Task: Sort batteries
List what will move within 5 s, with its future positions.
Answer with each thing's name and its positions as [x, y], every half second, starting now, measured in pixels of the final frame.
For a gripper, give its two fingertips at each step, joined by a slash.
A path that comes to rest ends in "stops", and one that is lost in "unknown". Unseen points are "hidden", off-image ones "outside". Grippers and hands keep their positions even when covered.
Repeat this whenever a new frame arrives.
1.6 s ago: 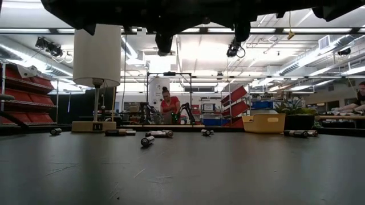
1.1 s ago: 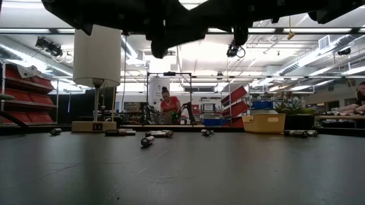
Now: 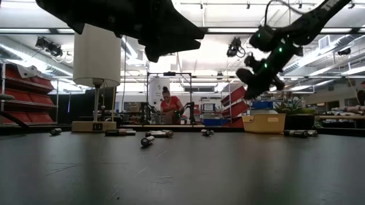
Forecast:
left gripper: [205, 34]/[201, 45] [205, 34]/[201, 45] [204, 34]/[201, 45] [203, 38]/[199, 48] [196, 38]/[191, 47] [169, 76]/[166, 80] [133, 99]/[130, 103] [125, 103]/[122, 106] [124, 105]/[121, 108] [116, 123]/[112, 126] [116, 126]/[112, 129]
right gripper: [244, 98]/[248, 100] [255, 116]/[260, 117] [259, 125]/[267, 125] [247, 96]/[253, 98] [240, 58]/[244, 63] [240, 56]/[245, 64] [236, 55]/[241, 62] [233, 47]/[237, 54] [232, 40]/[234, 46] [234, 38]/[237, 44] [234, 38]/[237, 44]

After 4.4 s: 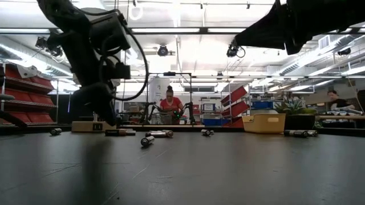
black and copper battery: [115, 133] [115, 133] [114, 133] [111, 131] [112, 122] [151, 76] [173, 68] [193, 23] hidden [216, 3] hidden
left gripper: [116, 122]/[112, 125] [116, 125]/[112, 128] [115, 129]/[110, 132] [111, 133]/[105, 134] [113, 124]/[106, 126] [153, 75]/[148, 80] [175, 69]/[173, 74] [196, 22]/[192, 26] outside [219, 2]/[216, 8] [218, 0]/[217, 4]
right gripper: [234, 38]/[237, 44] [234, 38]/[237, 44] [235, 37]/[237, 44] [234, 33]/[236, 39] [224, 21]/[225, 25] [211, 59]/[213, 64] [214, 49]/[217, 52] [218, 7]/[220, 13] outside outside outside

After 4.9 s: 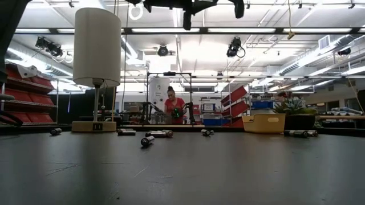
left gripper: [218, 0]/[217, 4] outside outside outside [181, 11]/[177, 19] [173, 11]/[169, 19] [159, 11]/[155, 19] [153, 11]/[148, 19] [157, 12]/[153, 20] [169, 14]/[166, 21] [182, 16]/[180, 22]
right gripper: outside outside outside outside [232, 43]/[235, 47] [239, 64]/[242, 67] [251, 100]/[255, 101] [256, 115]/[262, 115] [253, 101]/[260, 101] [238, 67]/[243, 71] [220, 29]/[223, 36]

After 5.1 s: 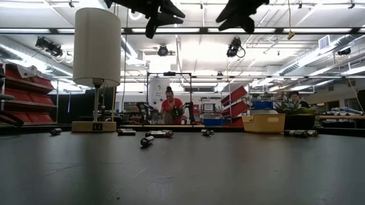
right gripper: [216, 21]/[218, 29] [218, 18]/[220, 26] [220, 15]/[222, 24] [221, 15]/[223, 23] [222, 18]/[224, 25] [223, 20]/[224, 26] [223, 19]/[224, 25] [223, 19]/[224, 24] [223, 18]/[224, 24] [223, 18]/[224, 24] [227, 22]/[228, 28]

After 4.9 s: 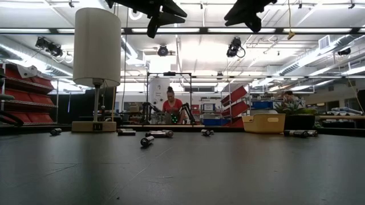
black and silver battery: [299, 134] [299, 134] [299, 134] [299, 134] [299, 134] [299, 134] [299, 134] [299, 134] [300, 134] [285, 134] [258, 134]
left gripper: [187, 16]/[185, 22] [188, 15]/[186, 21] [195, 13]/[193, 19] [209, 31]/[208, 38] [178, 45]/[175, 50] [171, 40]/[168, 45] [172, 31]/[169, 36] [170, 27]/[167, 32] [166, 25]/[162, 30] stops
right gripper: [224, 19]/[225, 24] [235, 29]/[237, 35] [238, 14]/[236, 21] [244, 16]/[243, 22] [253, 40]/[254, 45] [270, 70]/[276, 75] [289, 101]/[300, 106] [295, 121]/[307, 124] [292, 132]/[304, 133] [283, 121]/[291, 122] [271, 99]/[275, 101]

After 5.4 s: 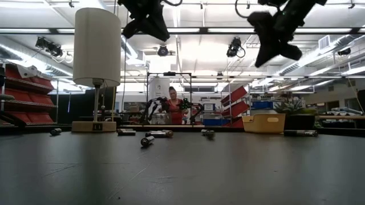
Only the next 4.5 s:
black and silver battery: [209, 134] [168, 134] stops
left gripper: [169, 36]/[165, 41] [172, 34]/[168, 39] [168, 37]/[164, 42] [167, 39]/[163, 43] [163, 35]/[159, 39] [144, 25]/[140, 29] [118, 18]/[115, 21] [110, 15]/[107, 19] [121, 7]/[118, 12] [138, 6]/[135, 11]
right gripper: [255, 64]/[257, 67] [262, 79]/[263, 81] [256, 71]/[259, 76] [247, 69]/[251, 77] [226, 84]/[233, 92] [204, 108]/[214, 114] [199, 120]/[210, 123] [202, 133]/[209, 131] [213, 119]/[216, 120] [214, 97]/[217, 101]

